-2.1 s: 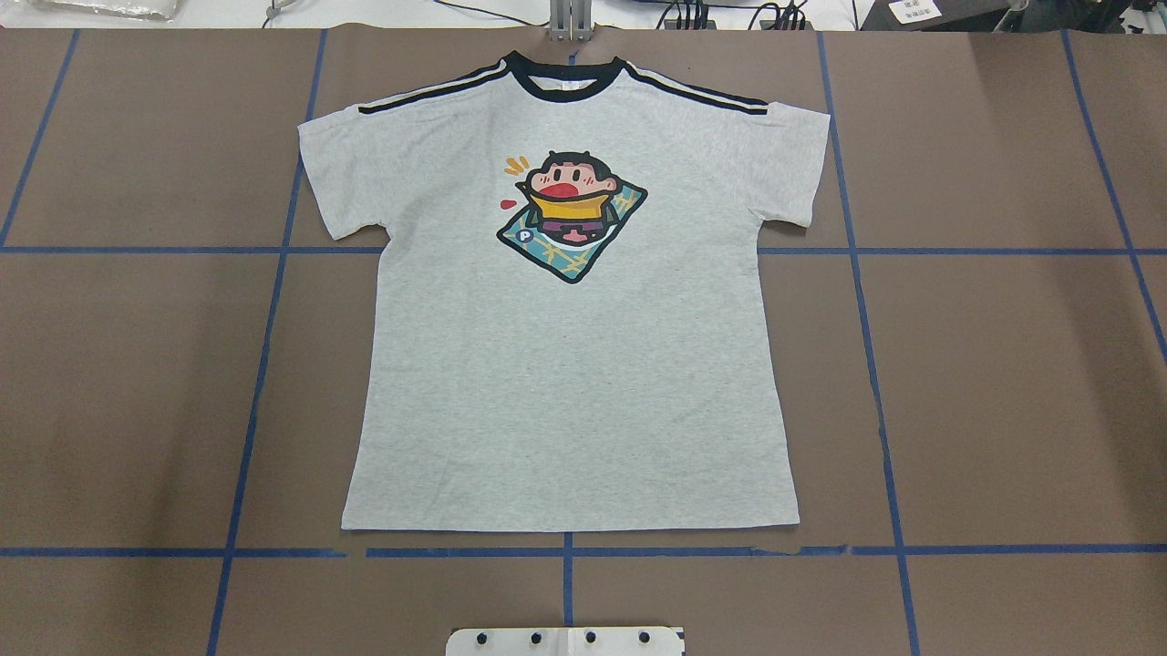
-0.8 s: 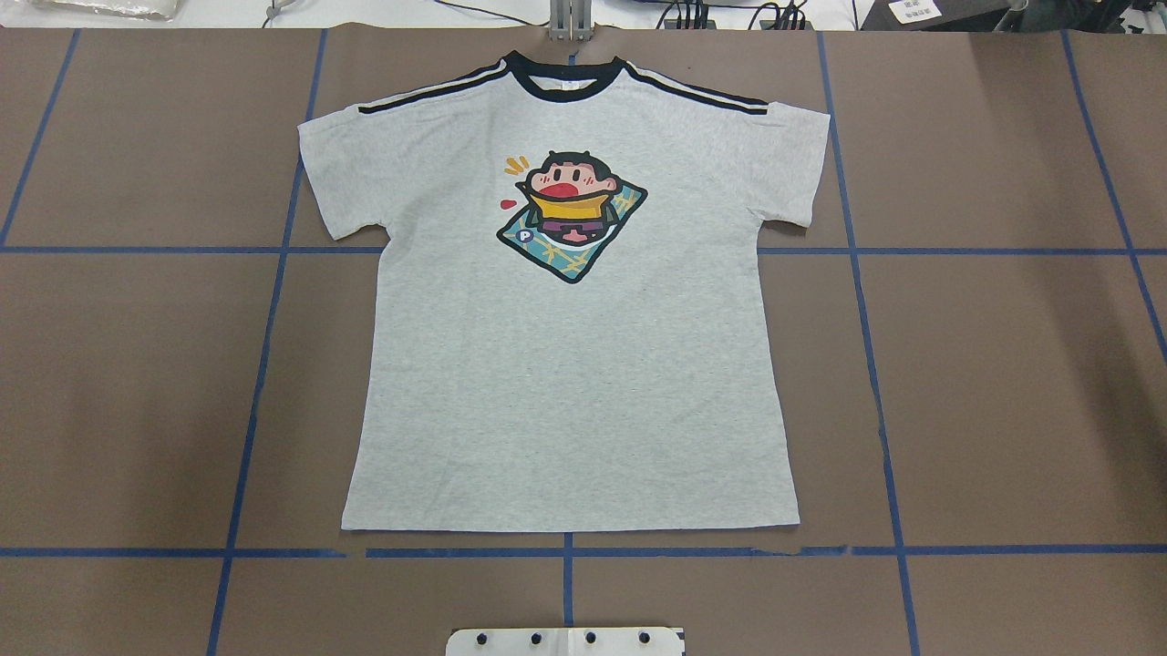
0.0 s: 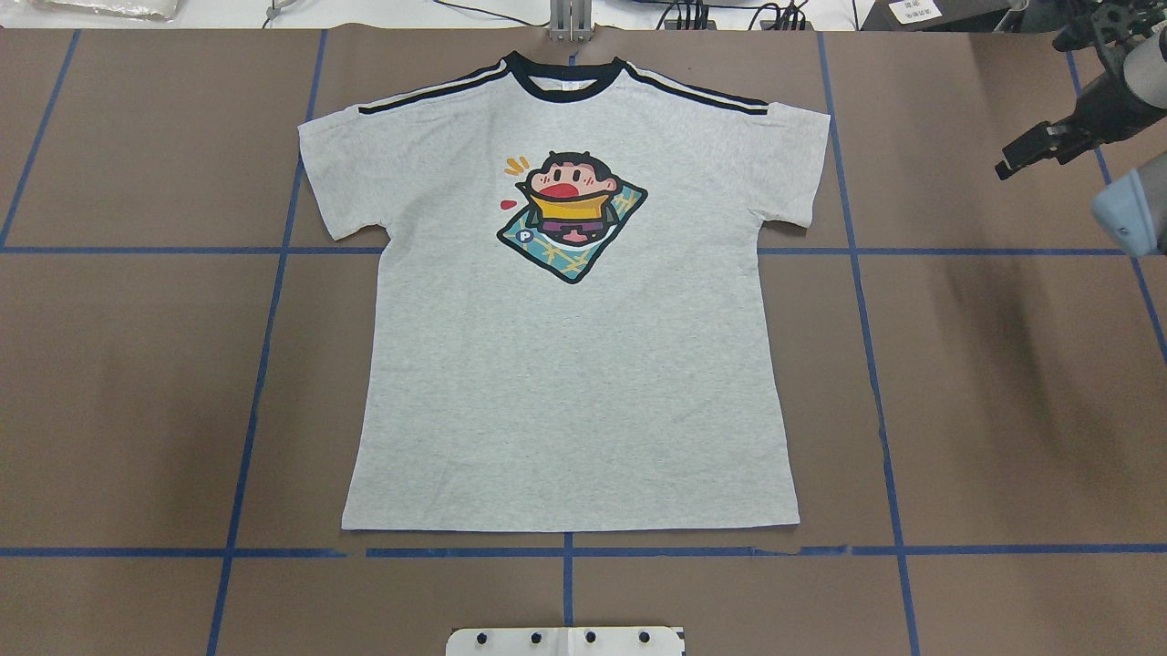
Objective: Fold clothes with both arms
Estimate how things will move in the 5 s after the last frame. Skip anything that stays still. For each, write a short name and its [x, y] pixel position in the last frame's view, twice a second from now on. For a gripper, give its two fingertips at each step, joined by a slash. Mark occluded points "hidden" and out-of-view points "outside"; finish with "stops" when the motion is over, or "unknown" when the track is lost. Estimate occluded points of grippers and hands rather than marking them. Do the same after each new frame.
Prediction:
robot's right gripper: [1000, 175]/[1055, 161] [879, 166]/[935, 156] [807, 126]/[864, 117] [802, 120]/[857, 110] [806, 120]/[855, 111] [810, 119]/[842, 113] [809, 123]/[840, 117] [810, 125]/[837, 120] [812, 125]/[835, 121] [817, 115]/[820, 114] [797, 96]/[800, 95]

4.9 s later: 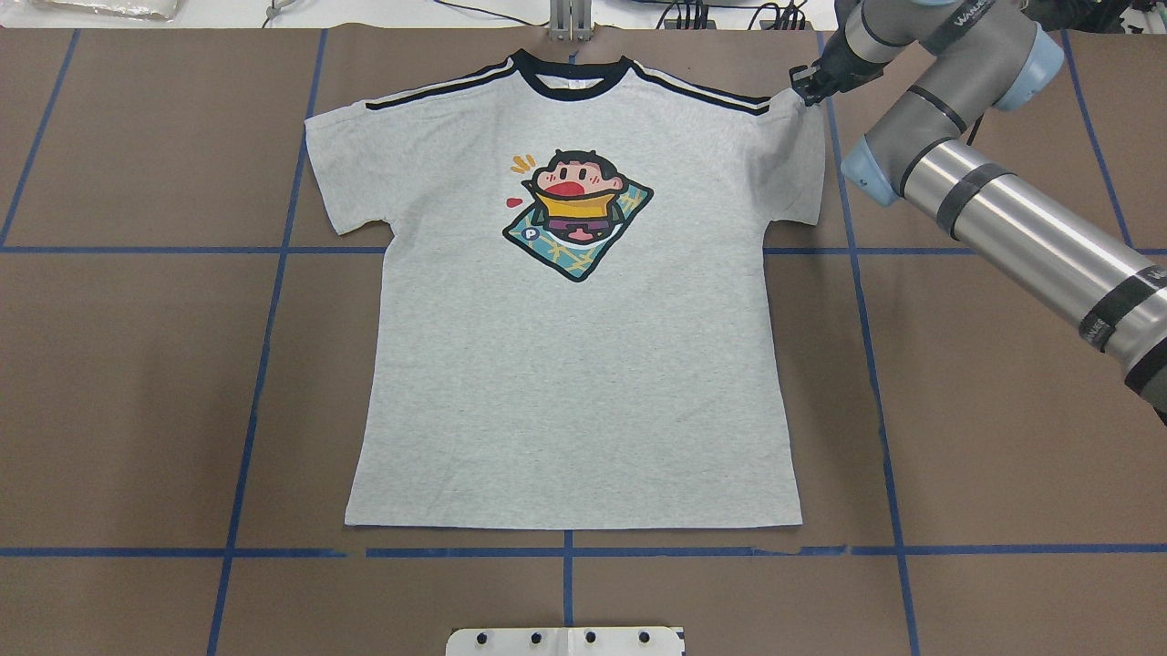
robot's left gripper: outside outside outside outside outside outside outside [35, 122]/[103, 119] [167, 119]/[228, 107] [214, 89]/[273, 80] [284, 118]/[338, 107]
robot's right gripper: [802, 98]/[804, 97] [768, 103]/[770, 103] [700, 118]/[702, 118] [669, 104]/[671, 104] [662, 111]/[666, 111] [636, 106]/[678, 102] [633, 96]/[697, 93] [695, 128]/[764, 130] [739, 140]/[811, 144] [777, 141]/[854, 148] [779, 149]/[856, 155]

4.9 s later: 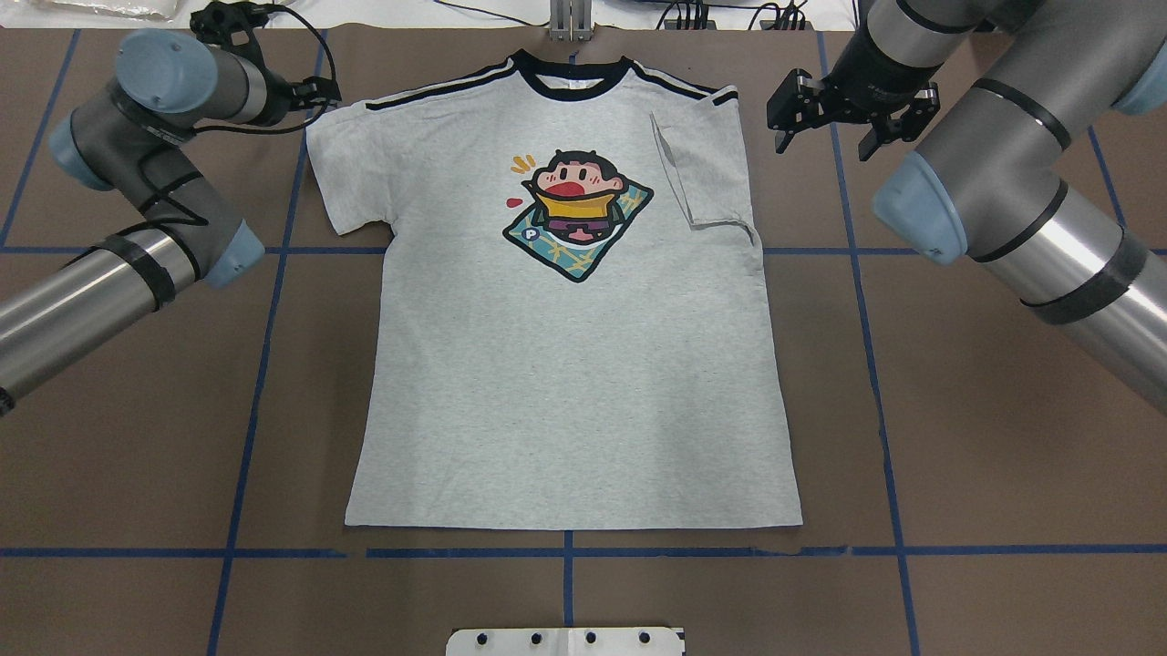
robot's left gripper: [274, 113]/[330, 102] [295, 130]/[344, 119] [295, 129]/[334, 121] [302, 128]/[328, 122] [310, 124]/[328, 120] [326, 115]/[329, 114] [332, 100]/[332, 100] [350, 89]/[351, 89] [400, 105]/[400, 105] [450, 95]/[451, 94] [460, 76]/[460, 76]
robot's right gripper: [780, 148]/[856, 154] [775, 149]/[852, 155] [773, 149]/[850, 155] [772, 151]/[848, 157] [772, 154]/[848, 160] [772, 155]/[848, 160] [772, 156]/[848, 162] [770, 161]/[845, 166] [766, 168]/[842, 172] stops

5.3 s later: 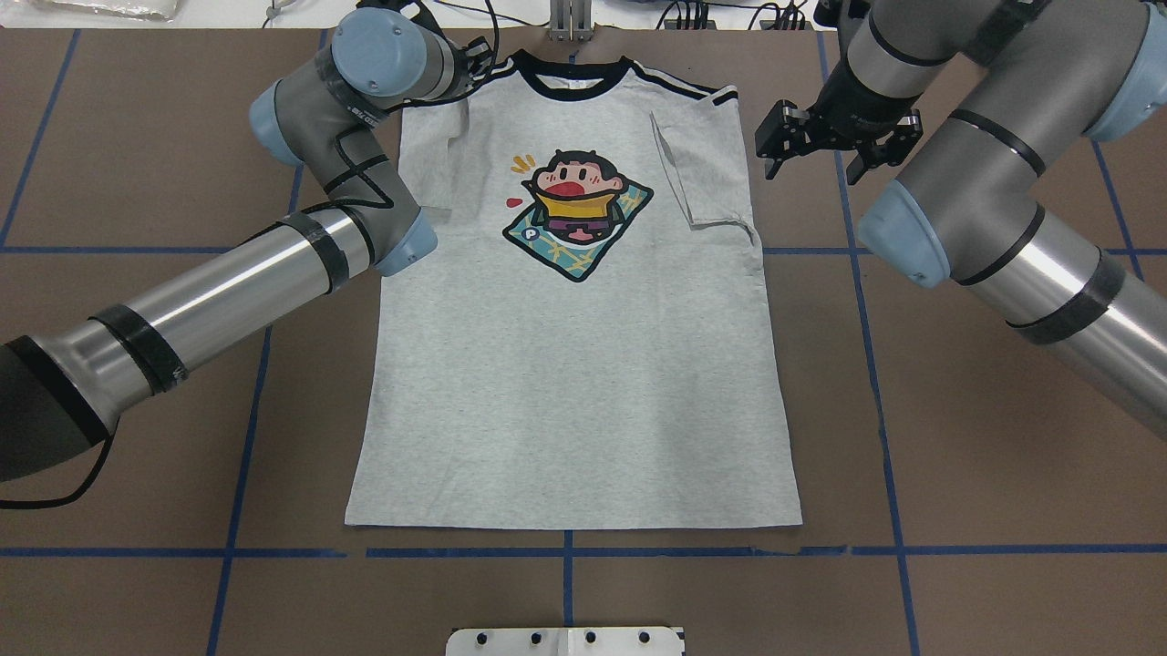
robot's left gripper: [467, 79]/[467, 78] [458, 85]/[480, 72] [453, 91]/[505, 63] [424, 139]/[480, 117] [345, 188]/[406, 167] [274, 212]/[340, 198] stops
robot's right gripper: [770, 174]/[845, 179] [769, 176]/[844, 180] [768, 178]/[843, 183] [772, 205]/[849, 208] [759, 272]/[836, 272] [742, 388]/[812, 388] [744, 477]/[814, 479] [760, 507]/[827, 509] [764, 513]/[823, 515] [764, 520]/[816, 521] [767, 522]/[817, 523]

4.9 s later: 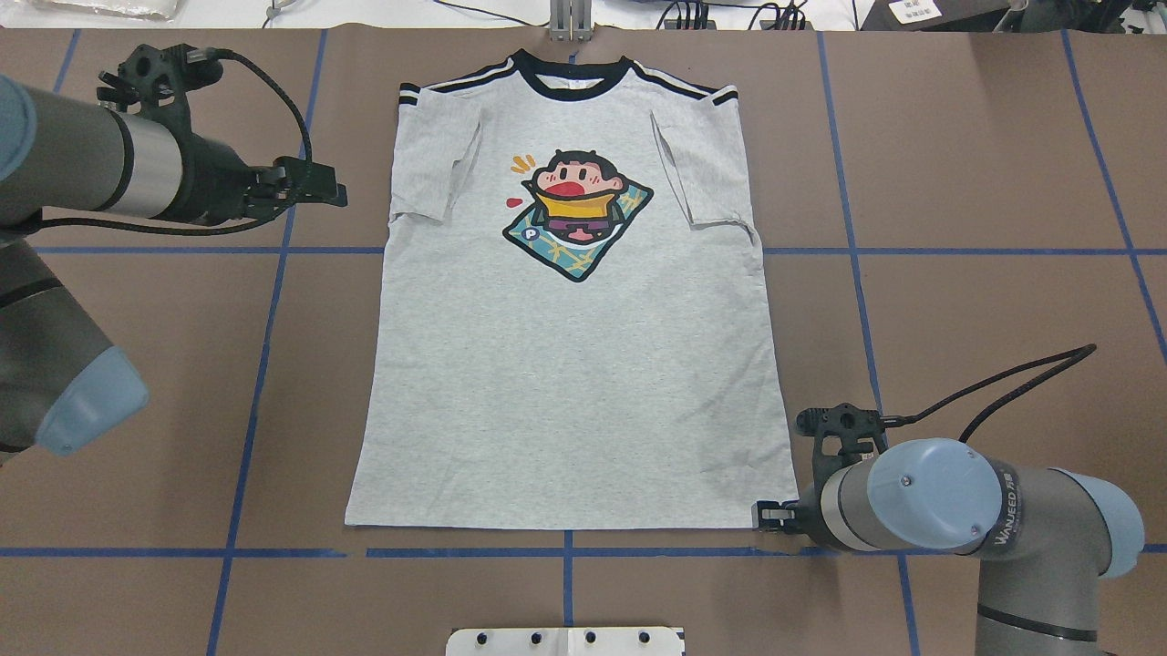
robot's left gripper: [277, 210]/[343, 197] [276, 210]/[342, 198] [276, 211]/[343, 199] [276, 211]/[343, 199] [277, 211]/[343, 198] [277, 210]/[343, 198] [276, 211]/[343, 198] [258, 255]/[324, 236] [288, 416]/[354, 391] [317, 497]/[384, 474] [331, 514]/[392, 495]
robot's right gripper: [766, 521]/[816, 523] [775, 522]/[810, 523] [779, 522]/[810, 523] [779, 522]/[808, 523] [779, 522]/[808, 523] [783, 523]/[804, 524] [788, 522]/[790, 522] [778, 509]/[780, 509] [772, 499]/[773, 499] [769, 490]/[771, 490] [758, 484]/[760, 484]

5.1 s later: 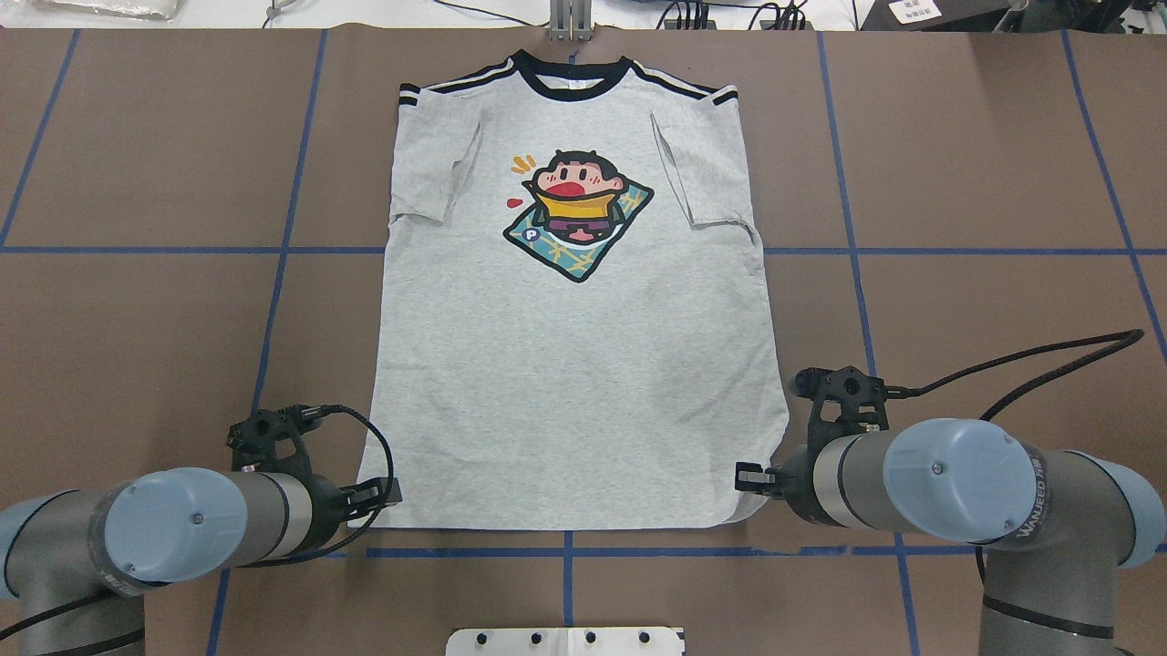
grey cartoon T-shirt: [573, 306] [573, 306] [573, 306] [573, 306] [573, 306] [573, 306] [573, 308] [573, 310] [579, 368] [587, 427] [587, 432]
robot's left gripper: [332, 514]/[392, 496] [336, 515]/[389, 498] [341, 521]/[386, 508] [351, 521]/[385, 511] [360, 520]/[388, 511] [363, 518]/[385, 512] [377, 511]/[379, 511] [373, 513]/[375, 513] [381, 608]/[383, 608] outside [368, 619]/[370, 619]
robot's right gripper: [758, 484]/[759, 484] [758, 479]/[760, 479] [759, 475]/[761, 475] [761, 470]/[763, 470] [763, 468]/[765, 468] [764, 467]/[765, 468] [764, 468]/[765, 468] [778, 484]/[779, 485] [838, 578]/[840, 579] [871, 641]/[873, 641] [836, 552]/[838, 552]

